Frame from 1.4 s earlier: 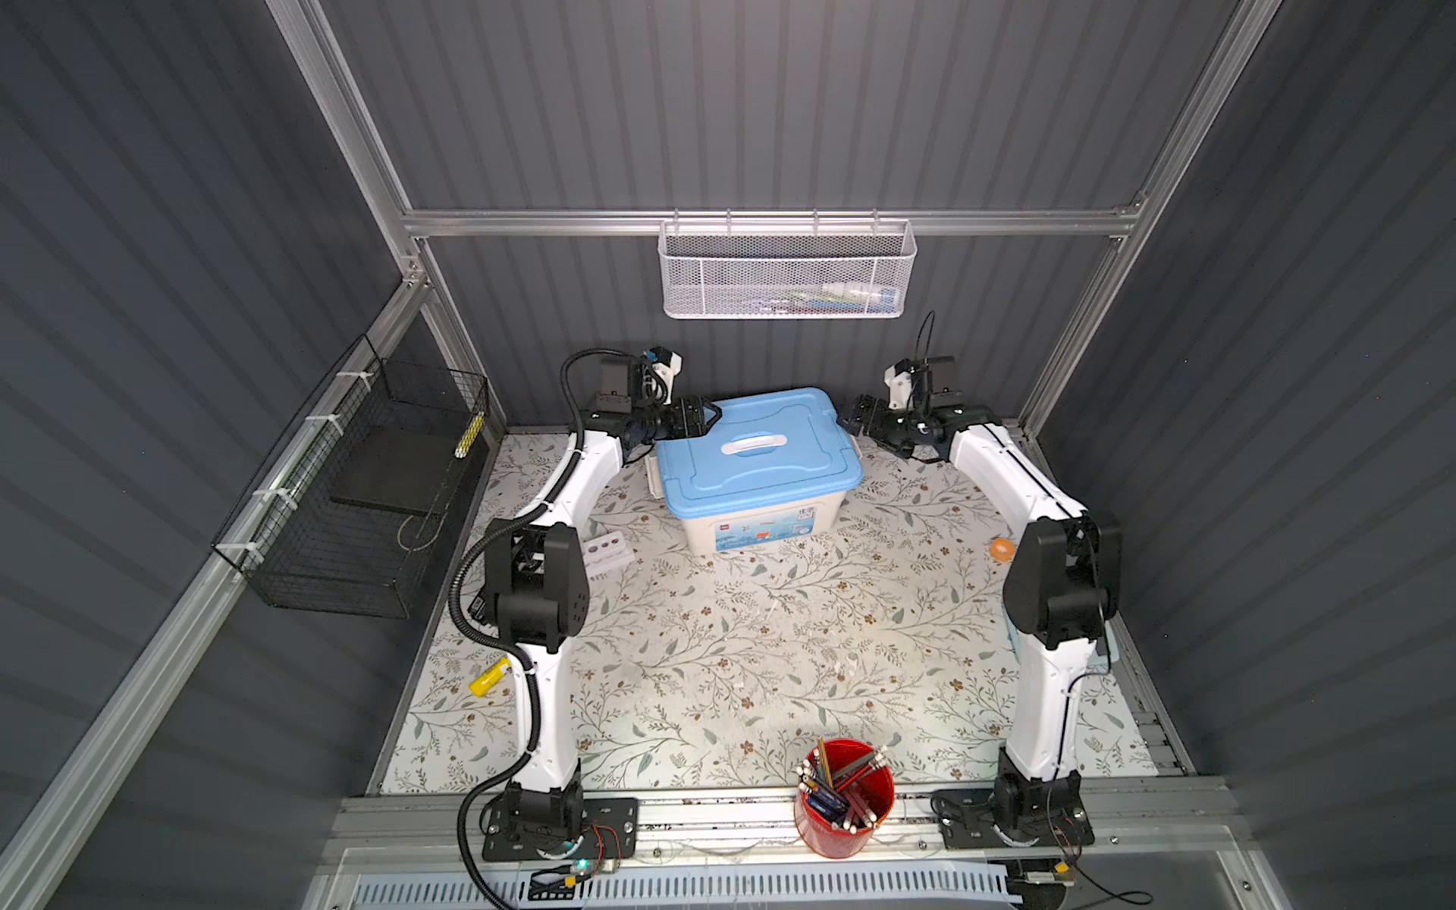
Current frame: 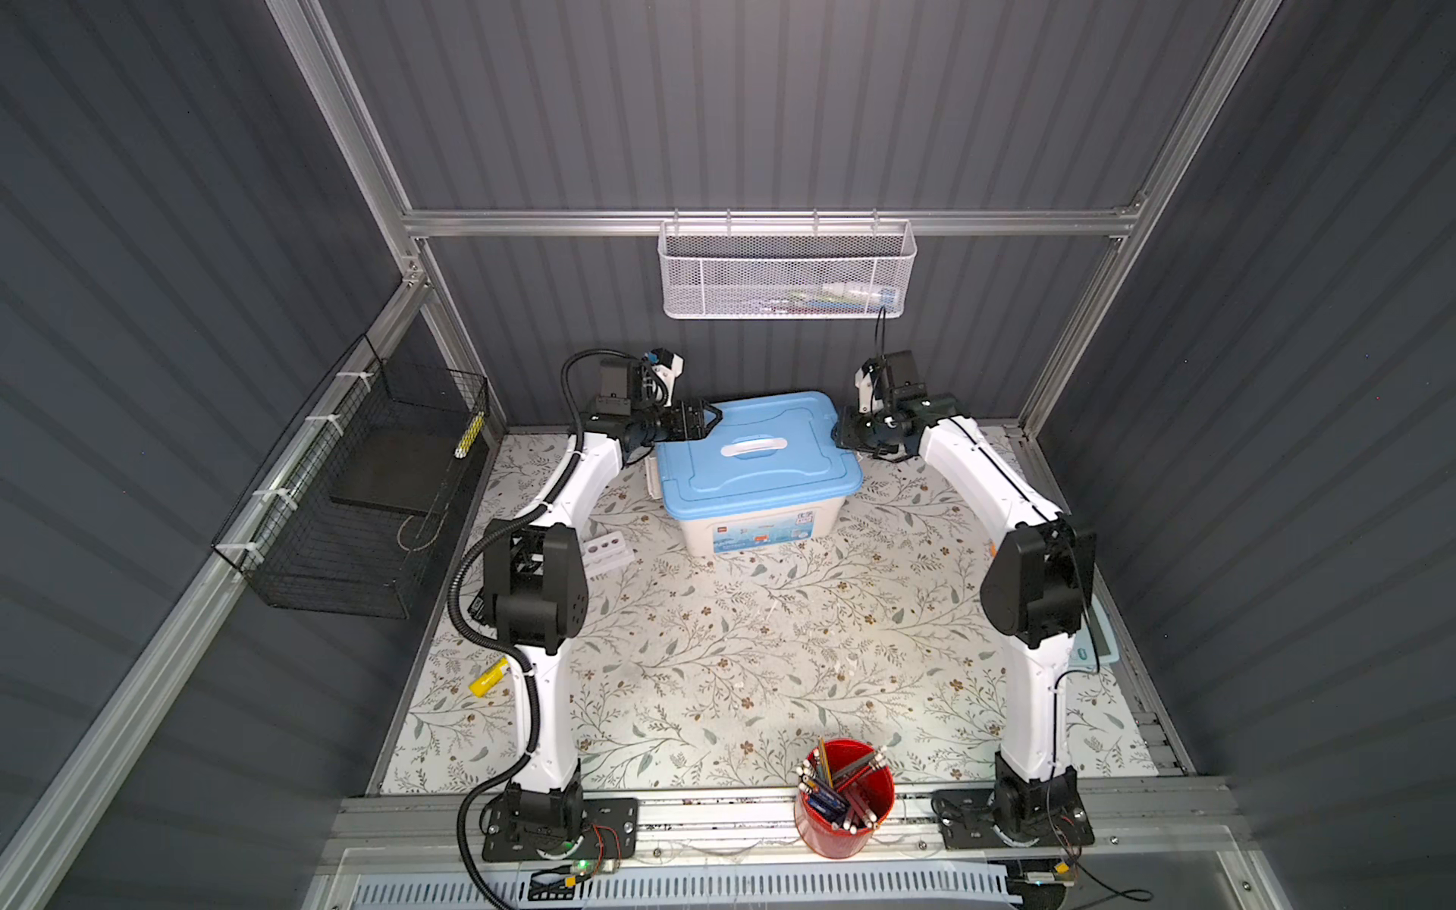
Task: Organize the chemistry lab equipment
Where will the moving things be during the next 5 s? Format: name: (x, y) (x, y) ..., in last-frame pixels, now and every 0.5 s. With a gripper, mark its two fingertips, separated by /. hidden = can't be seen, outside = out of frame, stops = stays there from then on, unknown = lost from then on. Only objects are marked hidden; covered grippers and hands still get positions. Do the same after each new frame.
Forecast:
robot's left gripper: (691, 418)/(722, 415) (692, 418)/(723, 416) (692, 418)/(723, 416) (692, 418)/(723, 417) (692, 418)/(723, 417) (692, 418)/(723, 417) (685, 417)/(718, 415) (604, 421)/(646, 406) (622, 484)/(660, 462) (638, 475)/(669, 451) (654, 477)/(678, 455)
robot's right gripper: (830, 435)/(851, 438) (820, 439)/(854, 440) (833, 437)/(872, 441) (828, 437)/(858, 441) (826, 440)/(851, 444) (833, 437)/(848, 439) (833, 439)/(856, 439) (798, 436)/(830, 430) (777, 449)/(810, 441) (766, 458)/(798, 451) (762, 456)/(793, 449)

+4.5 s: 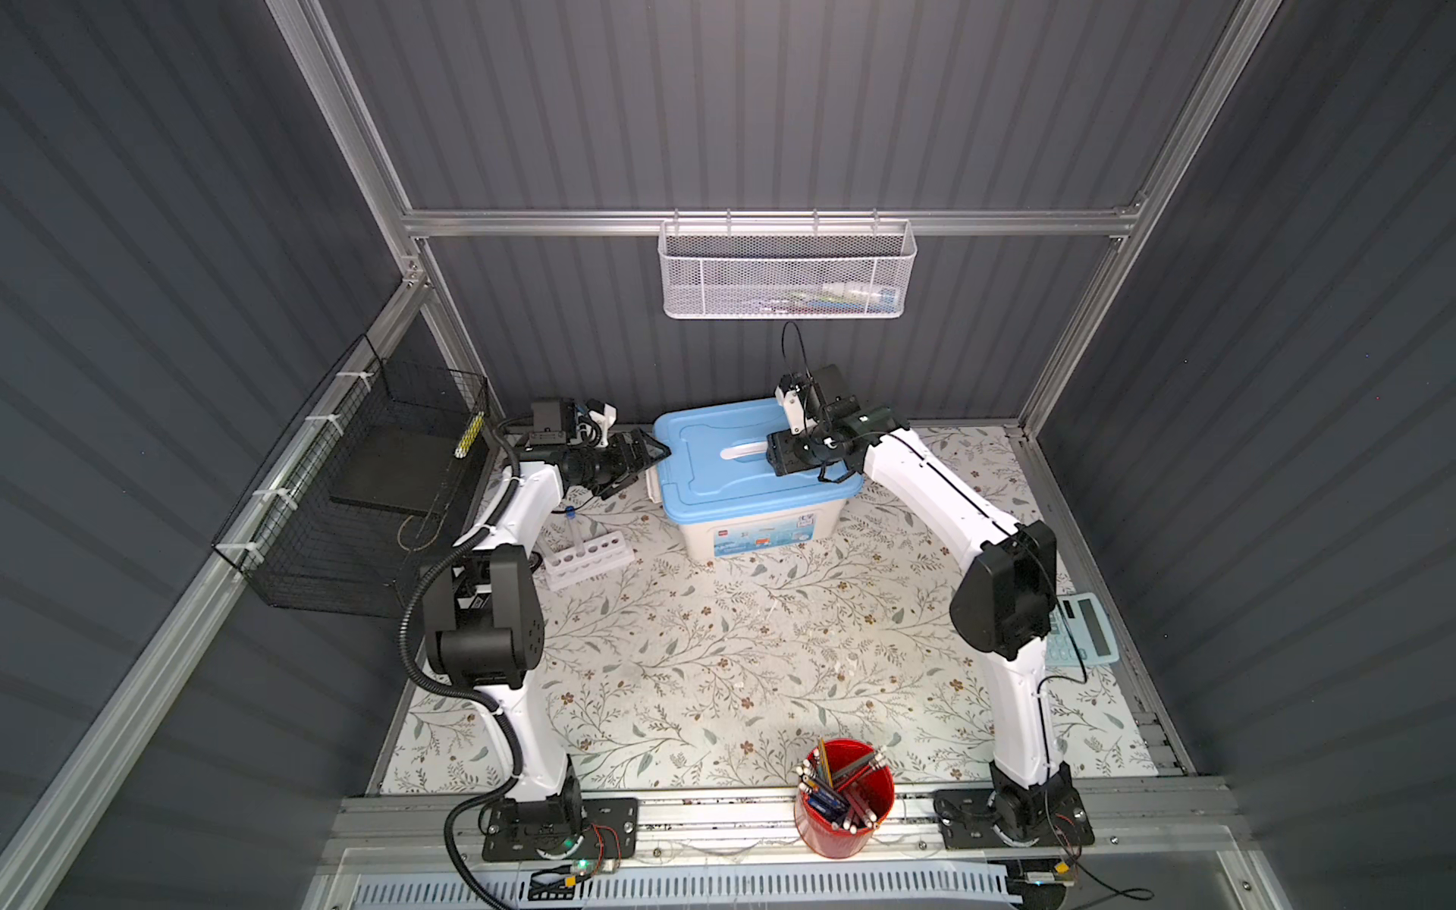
robot's left gripper: (638, 475)/(669, 451) (654, 477)/(678, 455) (658, 472)/(673, 459) (662, 467)/(678, 459) (642, 458)/(688, 451) (564, 486)/(626, 486) (538, 552)/(599, 538) (552, 581)/(608, 573) (558, 548)/(612, 542) stops
robot's right gripper: (766, 458)/(798, 451) (762, 456)/(793, 449) (759, 453)/(789, 447) (757, 452)/(786, 446) (756, 452)/(790, 445) (825, 442)/(882, 431) (928, 547)/(990, 550) (947, 552)/(1007, 558) (963, 540)/(1021, 551) (960, 538)/(1017, 549) (953, 541)/(1009, 549)

